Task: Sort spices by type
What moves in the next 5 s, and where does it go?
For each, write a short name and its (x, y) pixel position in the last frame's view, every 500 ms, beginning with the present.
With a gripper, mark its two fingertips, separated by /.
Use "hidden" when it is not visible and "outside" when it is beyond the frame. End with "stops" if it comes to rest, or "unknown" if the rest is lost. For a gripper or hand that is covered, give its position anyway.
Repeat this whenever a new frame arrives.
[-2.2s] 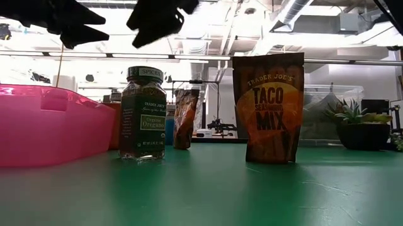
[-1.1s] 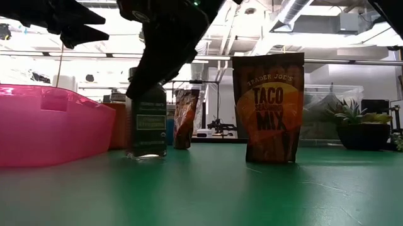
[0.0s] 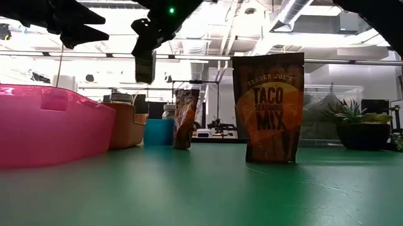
glass oregano jar with green label: (145, 62) (130, 89) (131, 105) (132, 111) (131, 119) stops
robot's left gripper: (109, 36)/(106, 24) (109, 37)/(106, 24) (110, 39)/(107, 26) (110, 38)/(107, 26) (110, 38)/(107, 26) (110, 46)/(108, 37) (138, 50)/(137, 46) (157, 78)/(151, 75) (180, 83)/(174, 80) (190, 101)/(182, 99) (190, 93)/(190, 93)
robot's right gripper: (134, 53)/(142, 49) (120, 73)/(129, 75) (122, 94)/(130, 96) (119, 93)/(128, 97) (120, 88)/(129, 92) (152, 62)/(162, 71) (189, 69)/(197, 72) (208, 86)/(220, 89) (213, 91)/(226, 95) (213, 88)/(226, 94) (225, 108)/(235, 107)

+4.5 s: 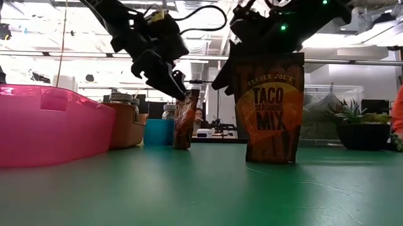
orange taco seasoning packet: (185, 119) (185, 119) (185, 119) (185, 119) (185, 119) (185, 119) (175, 98) (156, 81) (140, 100) (135, 117) (134, 117)
robot's left gripper: (190, 101)/(182, 99) (190, 93)/(190, 93) (187, 62)/(187, 62) (192, 75)/(191, 67) (192, 92)/(191, 87) (192, 102)/(192, 101) (186, 85)/(186, 85) (152, 65)/(152, 65) (140, 89)/(140, 89) (136, 111)/(136, 111) (132, 115)/(133, 115)
robot's right gripper: (213, 88)/(226, 94) (225, 108)/(235, 107) (232, 100)/(239, 98) (235, 112)/(241, 110) (229, 104)/(234, 103) (239, 89)/(242, 91) (239, 89)/(242, 91) (240, 90)/(243, 93) (240, 89)/(243, 92) (242, 90)/(244, 94) (243, 90)/(244, 94)

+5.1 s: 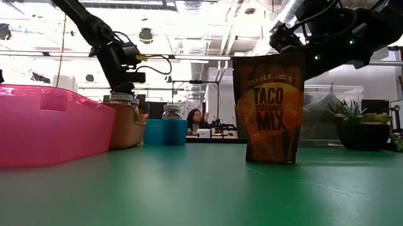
orange taco seasoning packet: (269, 107) (269, 107) (269, 107) (269, 107) (269, 107) (269, 107) (269, 107) (259, 92) (248, 76) (237, 61) (200, 75)
robot's left gripper: (132, 115)/(132, 115) (131, 114)/(132, 115) (134, 105)/(136, 107) (162, 77)/(161, 75) (196, 46)/(192, 39) (226, 51)/(222, 37) (247, 38)/(241, 21) (263, 72)/(265, 62) (260, 78)/(260, 78) (232, 36)/(232, 36) (187, 34)/(187, 34)
robot's right gripper: (243, 90)/(244, 94) (243, 90)/(244, 94) (243, 90)/(244, 94) (244, 95)/(247, 99) (254, 86)/(258, 92) (256, 88)/(260, 94) stops

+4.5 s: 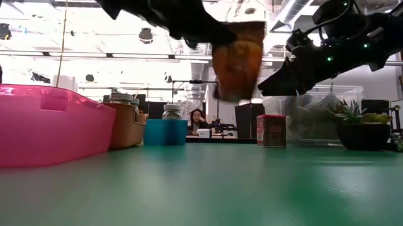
orange taco seasoning packet: (237, 61) (200, 75) (163, 90) (132, 103) (130, 111) hidden hidden hidden hidden hidden hidden
robot's left gripper: (232, 36)/(232, 36) (187, 34)/(187, 34) (151, 68)/(151, 68) (131, 90)/(131, 90) (130, 97)/(130, 97) (132, 109)/(132, 109) (131, 111)/(132, 112) (136, 99)/(139, 101) (151, 73)/(153, 74) (159, 59)/(160, 58) (154, 67)/(155, 67)
robot's right gripper: (257, 88)/(261, 94) (257, 88)/(261, 94) (257, 93)/(261, 98) (256, 90)/(260, 96) (256, 90)/(260, 96) (256, 90)/(260, 96) (256, 89)/(260, 96) (256, 89)/(260, 95) (256, 88)/(259, 94) (278, 67)/(282, 73) (365, 41)/(347, 59)

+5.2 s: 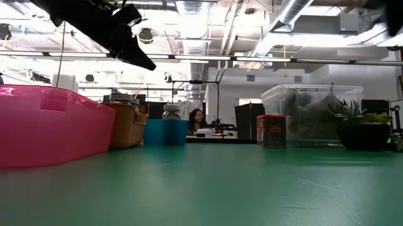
orange taco seasoning packet: hidden hidden hidden hidden hidden hidden hidden hidden (319, 99) (255, 107) (249, 121)
robot's right gripper: outside/(396, 38) outside outside outside outside outside outside outside (315, 76)/(315, 76) (256, 84)/(254, 82) (253, 97)/(251, 96)

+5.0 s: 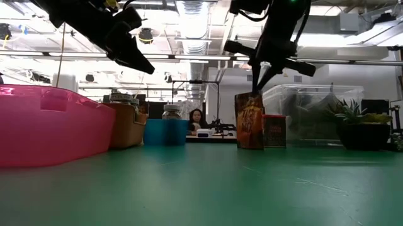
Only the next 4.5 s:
orange taco seasoning packet: (249, 121) (251, 121) (251, 121) (251, 121) (252, 121) (238, 114) (225, 106) (218, 99) (205, 78) (191, 58)
robot's left gripper: (152, 71)/(153, 70) (152, 71)/(153, 70) (153, 71)/(153, 69) (152, 71)/(152, 69) (157, 64)/(157, 62) (188, 66)/(187, 61) (216, 74)/(218, 70) (215, 85)/(216, 83) (214, 83)/(214, 83) (191, 46)/(191, 46)
robot's right gripper: (253, 97)/(251, 96) (259, 82)/(256, 79) (265, 72)/(266, 76) (256, 86)/(260, 90) (252, 100)/(255, 101) (238, 93)/(238, 94) (228, 84)/(228, 84) (222, 76)/(222, 76) (226, 79)/(227, 81) (237, 73)/(239, 77)

